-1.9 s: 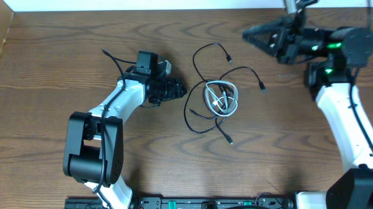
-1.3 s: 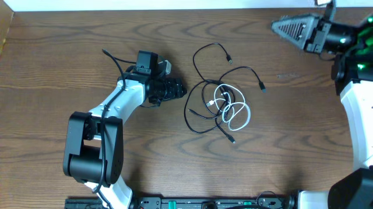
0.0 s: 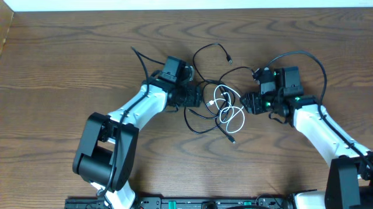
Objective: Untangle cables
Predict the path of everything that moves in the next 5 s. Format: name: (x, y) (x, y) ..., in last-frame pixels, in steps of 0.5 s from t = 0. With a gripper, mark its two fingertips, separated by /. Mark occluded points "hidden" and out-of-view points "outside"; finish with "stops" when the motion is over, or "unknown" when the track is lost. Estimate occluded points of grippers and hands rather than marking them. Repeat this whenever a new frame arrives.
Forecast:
white cable: (228, 108) (229, 108) (230, 107) (231, 107) (243, 103) (253, 106) (261, 110) (267, 113) (262, 110) (252, 104) (253, 103)
black cable: (213, 100) (213, 100) (210, 99) (207, 99) (199, 96) (190, 95) (186, 95) (173, 99) (166, 102) stops
black cable: (212, 89) (212, 89) (209, 88) (207, 87) (199, 84) (187, 83) (179, 84) (169, 84) (163, 84) stops
robot's left gripper: (187, 98)/(203, 100) (191, 100)/(207, 102) (194, 96)/(208, 98) (198, 94)/(199, 94) (174, 89)/(175, 89) (156, 89)/(157, 89) (149, 91)/(150, 90) (135, 95)/(136, 94) (144, 93)/(145, 92) (147, 92)/(147, 91) (146, 92)/(148, 91)
robot's right gripper: (240, 101)/(254, 98) (238, 100)/(245, 98) (232, 101)/(242, 96) (239, 103)/(239, 103) (281, 104)/(281, 104) (320, 115)/(320, 115) (334, 124)/(334, 124) (345, 133)/(345, 133) (306, 103)/(308, 104) (269, 92)/(284, 93) (244, 89)/(265, 81)

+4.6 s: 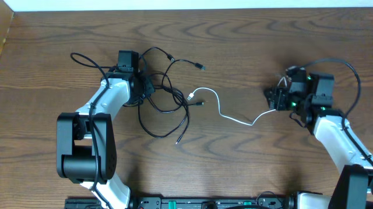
white cable: (251, 103) (254, 103) (277, 105) (300, 106) (319, 107) (321, 109) (324, 111) (326, 112) stops
black cable: (166, 102) (166, 102) (166, 102) (166, 102) (166, 102) (166, 102) (166, 102) (173, 102) (179, 103) (188, 106) (194, 108)
black cable: (165, 84) (165, 84) (165, 84) (165, 84) (165, 84) (166, 84) (166, 84) (179, 91) (192, 98) (201, 101) (210, 100)
robot's left gripper: (147, 92)/(147, 91) (146, 92)/(148, 91) (146, 92)/(148, 91) (146, 92)/(148, 91) (146, 92)/(148, 91) (146, 92)/(148, 91) (152, 91)/(153, 90) (166, 90)/(167, 90) (191, 94)/(192, 94) (206, 97)/(207, 97) (209, 93)/(209, 93)
robot's right gripper: (264, 90)/(280, 90) (239, 91)/(260, 82) (223, 115)/(234, 108) (264, 103)/(264, 103) (318, 104)/(318, 104) (303, 94)/(324, 105) (295, 94)/(323, 102) (273, 79)/(298, 83) (261, 97)/(268, 97) (225, 102)/(237, 96) (204, 107)/(214, 97)

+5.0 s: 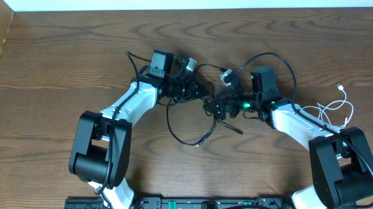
black cable: (194, 108) (197, 109) (198, 109) (199, 105) (196, 94) (193, 83) (185, 76) (176, 83) (173, 86) (169, 89) (164, 93)
black cable: (210, 100) (216, 98) (218, 95) (219, 88) (220, 80) (221, 72) (220, 70) (216, 84) (217, 90) (209, 94) (198, 98)
robot's left gripper: (209, 93)/(209, 93) (213, 91)/(214, 91) (197, 93)/(206, 88) (175, 93)/(191, 87) (176, 93)/(179, 93) (163, 92)/(164, 91) (141, 93)/(143, 92) (133, 96)/(135, 95) (123, 99)/(125, 96) (117, 102)/(119, 99) (122, 104)/(127, 97)
robot's right gripper: (204, 107)/(214, 97) (199, 107)/(205, 99) (201, 107)/(201, 107) (198, 96)/(198, 96) (211, 74)/(211, 74) (230, 63)/(230, 63) (230, 66)/(230, 66) (225, 87)/(225, 87) (239, 102)/(239, 102) (220, 113)/(220, 113) (209, 118)/(209, 118)

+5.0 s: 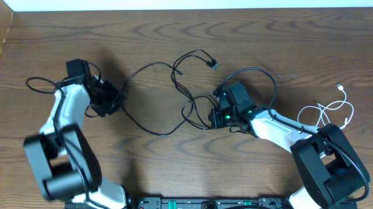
black cable: (198, 98) (197, 96) (197, 96) (197, 96) (197, 96) (197, 95) (196, 95) (194, 96) (192, 98) (188, 98) (185, 98)
robot's left gripper: (122, 104)/(127, 97) (149, 116)/(157, 108) (182, 127)/(192, 116) (194, 127)/(201, 119) (195, 127)/(201, 119) (195, 130)/(202, 122) (195, 117)/(196, 117) (181, 107)/(182, 106) (169, 115)/(169, 114) (161, 105)/(162, 104) (151, 105)/(151, 104)

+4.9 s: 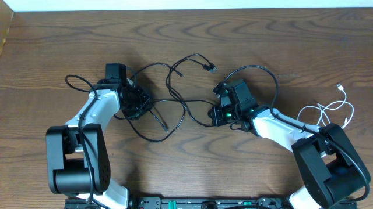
black cable: (160, 96) (159, 97) (159, 97) (159, 97) (159, 97) (159, 97) (160, 99) (160, 103) (154, 114) stops
black cable: (185, 99) (181, 97) (180, 96) (180, 97) (180, 98) (180, 98) (182, 100) (185, 103) (190, 107) (192, 112) (192, 113)
robot's left gripper: (153, 106)/(153, 105) (145, 98)/(146, 97) (139, 98)/(140, 97) (139, 105)/(141, 103) (136, 106)/(138, 104) (136, 106)/(137, 104) (137, 105)/(138, 105) (126, 118)/(127, 117) (103, 129)/(109, 121) (106, 111)/(123, 93) (112, 107)/(130, 90)
robot's right gripper: (209, 114)/(209, 114) (208, 115)/(208, 115) (208, 115)/(208, 115) (208, 115)/(208, 115) (208, 115)/(208, 115) (208, 115)/(208, 115) (217, 111)/(217, 111) (233, 108)/(233, 108) (243, 105)/(243, 105) (233, 106)/(247, 101) (222, 89)/(225, 88)

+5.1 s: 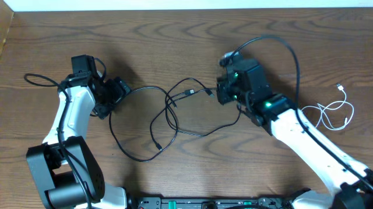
black cable: (192, 113) (192, 113) (192, 113) (192, 113) (192, 114) (192, 116) (186, 112) (184, 121) stops
robot's left gripper: (113, 107)/(130, 91) (123, 99)/(124, 98) (137, 94)/(138, 94) (142, 96)/(146, 93) (141, 96)/(147, 92) (140, 96)/(147, 92) (138, 98)/(151, 90) (141, 97)/(155, 89) stops
robot's right gripper: (216, 79)/(216, 79) (178, 111)/(187, 106) (175, 114)/(178, 113) (171, 117)/(177, 113) (170, 125)/(179, 119) (174, 133)/(174, 133) (176, 93)/(176, 93) (181, 61)/(181, 61) (188, 95)/(206, 83) (185, 116)/(206, 106) (194, 115)/(208, 109)

